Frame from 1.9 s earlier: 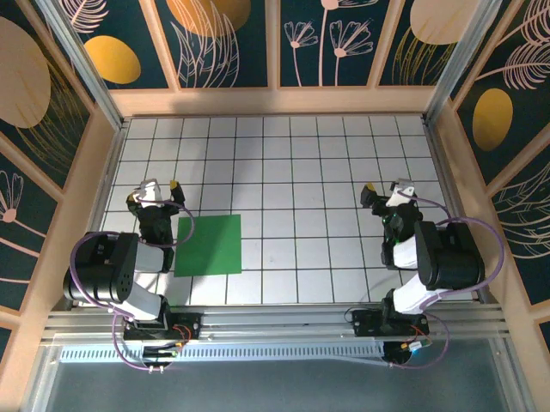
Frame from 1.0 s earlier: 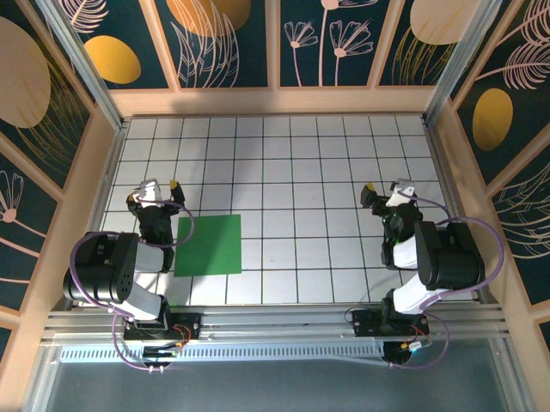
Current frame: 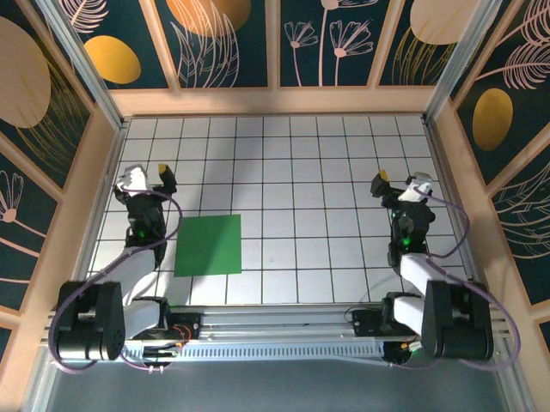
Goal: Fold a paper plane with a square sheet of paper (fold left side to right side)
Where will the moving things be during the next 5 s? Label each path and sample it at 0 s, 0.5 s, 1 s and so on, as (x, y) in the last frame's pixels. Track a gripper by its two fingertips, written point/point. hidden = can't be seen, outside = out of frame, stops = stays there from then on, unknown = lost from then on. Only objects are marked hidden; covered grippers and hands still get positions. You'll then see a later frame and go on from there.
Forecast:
green square paper: (208, 245) (208, 245) (210, 245) (224, 241) (259, 229) (282, 222) stops
robot's left gripper: (127, 178)/(159, 167) (170, 194)/(194, 182) (210, 232)/(227, 222) (224, 237)/(240, 227) (267, 221)/(282, 212) (286, 217)/(301, 207) (287, 211)/(304, 201) (255, 219)/(270, 209) (258, 235)/(270, 229) stops
robot's right gripper: (384, 172)/(414, 179) (375, 176)/(397, 189) (360, 189)/(378, 204) (360, 191)/(379, 207) (361, 191)/(380, 207) (360, 196)/(378, 212) (345, 196)/(368, 208) (308, 200)/(334, 205) (288, 200)/(315, 199) (284, 201)/(310, 199) (281, 212)/(300, 210)

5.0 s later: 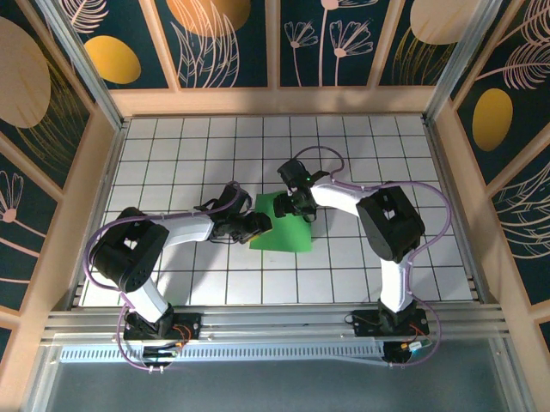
green square paper: (283, 222) (282, 224) (299, 207) (300, 201) (294, 199) (289, 197) (286, 202) (276, 232) (272, 233) (272, 233) (282, 232)
robot's left gripper: (258, 235)/(269, 228) (254, 227)/(267, 220) (234, 205)/(251, 197) (250, 195)/(260, 194) (270, 192)/(275, 196) (270, 191)/(272, 194) (268, 198)/(268, 198) (258, 227)/(258, 227) (253, 230)/(253, 230) (252, 228)/(257, 227) (265, 219)/(276, 215)
robot's right gripper: (281, 212)/(300, 210) (284, 218)/(294, 217) (295, 197)/(301, 198) (293, 186)/(296, 187) (283, 186)/(284, 187) (288, 186)/(290, 187) (295, 185)/(303, 188) (308, 207)/(319, 212) (302, 227)/(303, 227) (299, 233)/(300, 234) (299, 233)/(300, 234)

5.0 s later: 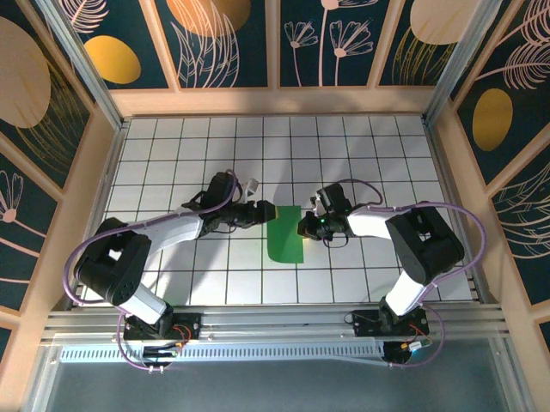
robot's left gripper: (265, 219)/(276, 215) (278, 224)/(286, 221) (281, 222)/(281, 222) (282, 223)/(282, 223) (282, 223)/(282, 223) (270, 210)/(279, 208) (269, 228)/(281, 225) stops
robot's right gripper: (299, 233)/(300, 234) (298, 232)/(300, 233) (303, 221)/(310, 224) (292, 224)/(302, 229) (289, 227)/(290, 228) (295, 230)/(295, 230) (296, 231)/(296, 231) (295, 231)/(298, 232) (308, 219)/(318, 222) (315, 217)/(325, 220) (314, 218)/(324, 221)

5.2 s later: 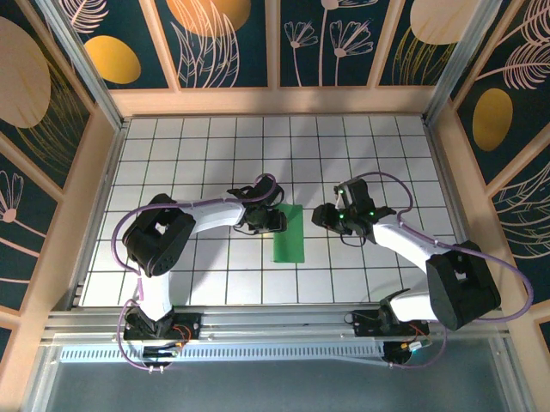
robot's right gripper: (314, 218)/(324, 222) (314, 220)/(324, 224) (313, 219)/(323, 223) (309, 222)/(318, 225) (304, 225)/(313, 228) (297, 231)/(299, 231) (298, 230)/(298, 230) (299, 228)/(300, 228) (302, 227)/(302, 227) (303, 226)/(303, 226) (298, 233)/(299, 233)

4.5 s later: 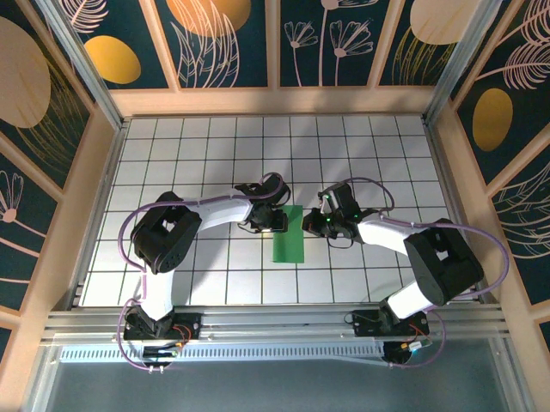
robot's left gripper: (269, 230)/(281, 229) (269, 230)/(281, 229) (269, 230)/(281, 229) (269, 230)/(281, 230) (269, 230)/(281, 230) (269, 230)/(281, 230) (264, 227)/(281, 227) (280, 215)/(283, 215) (279, 234)/(279, 234) (271, 234)/(271, 234) (268, 233)/(268, 233)
robot's right gripper: (303, 226)/(303, 226) (298, 234)/(298, 234) (295, 236)/(295, 236) stops

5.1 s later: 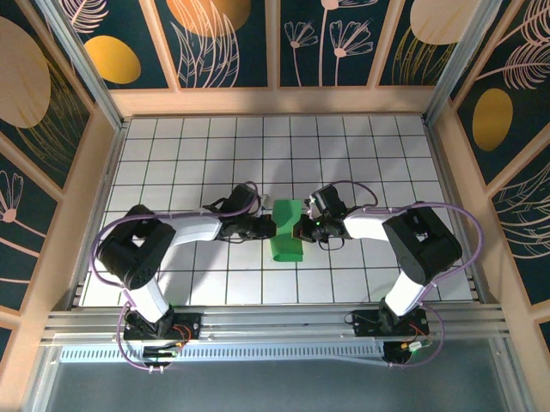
robot's left gripper: (275, 233)/(275, 233) (279, 236)/(279, 236) (279, 236)/(279, 236) (279, 236)/(279, 236) (278, 238)/(278, 238) (270, 250)/(270, 250) (277, 241)/(277, 241) (277, 249)/(277, 249) (272, 261)/(272, 261) (269, 261)/(269, 261) (275, 241)/(275, 241)
robot's right gripper: (294, 236)/(295, 236) (294, 236)/(295, 236) (295, 233)/(295, 233) (281, 224)/(282, 224) stops

